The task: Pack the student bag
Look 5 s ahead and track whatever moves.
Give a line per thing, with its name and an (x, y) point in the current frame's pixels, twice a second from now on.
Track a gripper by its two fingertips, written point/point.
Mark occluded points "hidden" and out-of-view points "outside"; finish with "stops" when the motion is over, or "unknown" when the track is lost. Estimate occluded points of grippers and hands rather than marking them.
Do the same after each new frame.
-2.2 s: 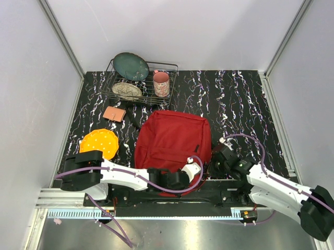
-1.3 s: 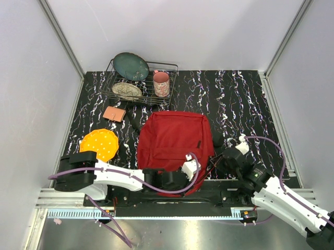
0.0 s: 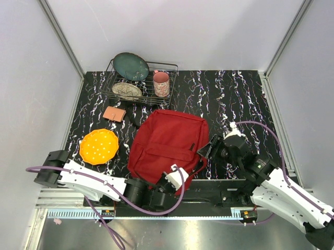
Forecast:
robot's left gripper: (175, 182)/(175, 182) (179, 187)/(180, 187) (181, 194)/(182, 195) (185, 194)/(186, 195) (186, 194)/(187, 195) (186, 194)/(187, 195) (186, 193)/(187, 194) (187, 193)/(187, 194) (189, 192)/(189, 193) stops
robot's right gripper: (199, 151)/(207, 154) (197, 161)/(202, 163) (201, 172)/(205, 174) (200, 172)/(202, 173) (202, 173)/(204, 174) (201, 175)/(204, 176) (199, 174)/(201, 175) (204, 174)/(204, 174) (210, 171)/(210, 171) (214, 166)/(214, 166) (215, 159)/(215, 159)

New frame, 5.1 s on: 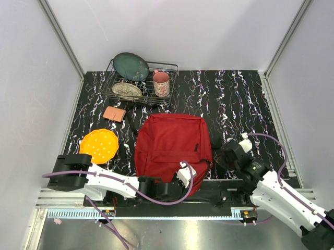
red backpack: (174, 154) (176, 154) (178, 154) stops
robot's left gripper: (190, 190)/(190, 190) (186, 187)/(193, 197) (178, 161)/(191, 174) (166, 144)/(183, 151) (144, 151)/(161, 151) (147, 146)/(165, 147) (135, 156)/(152, 152) (140, 163)/(155, 159) (144, 163)/(158, 160) (148, 162)/(154, 160) (154, 159)/(155, 159)
robot's right gripper: (217, 158)/(217, 158) (216, 151)/(216, 151) (224, 146)/(224, 146) (219, 144)/(219, 144) (216, 143)/(224, 148) (203, 133)/(210, 136) (197, 134)/(203, 136) (197, 138)/(198, 138) (197, 137)/(197, 137) (197, 136)/(197, 136) (184, 141)/(184, 141)

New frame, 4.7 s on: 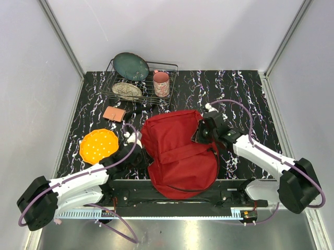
red backpack: (181, 154) (181, 154) (181, 153) (182, 153) (180, 153) (178, 154) (182, 151) (189, 148) (192, 147) stops
robot's left gripper: (153, 160)/(153, 160) (155, 159)/(155, 159) (155, 157)/(156, 157) (155, 156)/(155, 156) (144, 156)/(156, 155) (120, 140)/(138, 135) (109, 133)/(127, 127) (109, 119)/(124, 111) (95, 115)/(108, 105) (91, 107)/(105, 99) (100, 109)/(111, 102)
robot's right gripper: (192, 139)/(192, 139) (176, 143)/(176, 143) (158, 147)/(158, 147) (152, 147)/(153, 147) (176, 124)/(189, 125) (182, 136)/(187, 136) (191, 128)/(191, 128) (209, 122)/(209, 122) (198, 118)/(210, 123) (176, 122)/(186, 125) (155, 127)/(165, 130)

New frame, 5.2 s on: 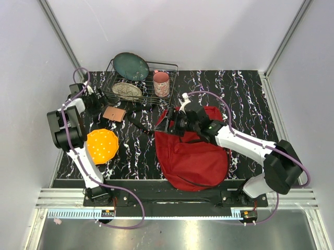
salmon pink wallet: (114, 114) (115, 114) (120, 115) (128, 116) (132, 121) (135, 127) (147, 139) (152, 143) (148, 144) (142, 139) (154, 130)
robot's left gripper: (101, 111)/(112, 104) (104, 110)/(114, 104) (111, 114)/(116, 111) (119, 114)/(119, 114) (120, 111)/(120, 111) (130, 121)/(130, 121) (145, 134)/(145, 134) (154, 140)/(154, 140) (147, 141)/(153, 141) (144, 139)/(144, 139) (155, 127)/(155, 127)
robot's right gripper: (155, 129)/(166, 131) (158, 133)/(168, 136) (159, 136)/(170, 139) (162, 138)/(172, 141) (163, 138)/(173, 142) (165, 139)/(174, 144) (167, 140)/(177, 144) (174, 136)/(183, 141) (175, 138)/(185, 143) (176, 140)/(186, 145) (180, 144)/(188, 148)

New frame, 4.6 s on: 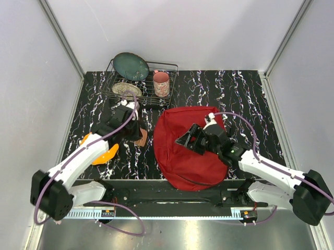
salmon pink wallet: (140, 137) (160, 128) (168, 133) (173, 138) (176, 141) (183, 142) (191, 143) (194, 144) (191, 142) (189, 140) (186, 141)
robot's left gripper: (141, 136)/(141, 136) (160, 127)/(160, 127) (169, 133)/(169, 133) (174, 139)/(174, 139) (176, 139)/(178, 140) (165, 130)/(176, 134) (150, 123)/(165, 127) (135, 128)/(155, 128) (156, 129)/(173, 135) (173, 134)/(186, 143) (183, 137)/(189, 144)
robot's right gripper: (177, 141)/(187, 146) (181, 143)/(187, 146) (179, 144)/(184, 145) (183, 141)/(189, 143) (182, 141)/(182, 141) (193, 143)/(193, 143) (200, 143)/(200, 143) (199, 145)/(199, 145) (196, 142)/(196, 142) (193, 141)/(193, 141) (188, 142)/(188, 142)

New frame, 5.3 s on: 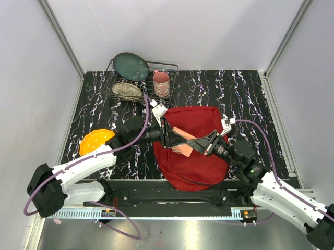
salmon pink wallet: (183, 142) (183, 143) (183, 144) (181, 146) (175, 151) (173, 149) (173, 143) (171, 131) (174, 131) (179, 136) (179, 140)
robot's left gripper: (185, 138)/(187, 140) (184, 140)/(185, 142) (179, 138)/(181, 140) (177, 135)/(184, 142) (172, 129)/(177, 139) (172, 144)/(173, 148) (173, 141)/(173, 141) (170, 127)/(170, 128) (173, 128)/(173, 128) (178, 132)/(178, 133) (179, 136)/(180, 137)
robot's right gripper: (187, 141)/(187, 141) (188, 144)/(188, 144) (189, 144)/(189, 144) (187, 144)/(187, 144) (180, 149)/(180, 149) (178, 147)/(178, 147) (178, 145)/(185, 143) (182, 153)/(190, 148) (177, 150)/(185, 144) (178, 143)/(184, 139) (182, 140)/(182, 140)

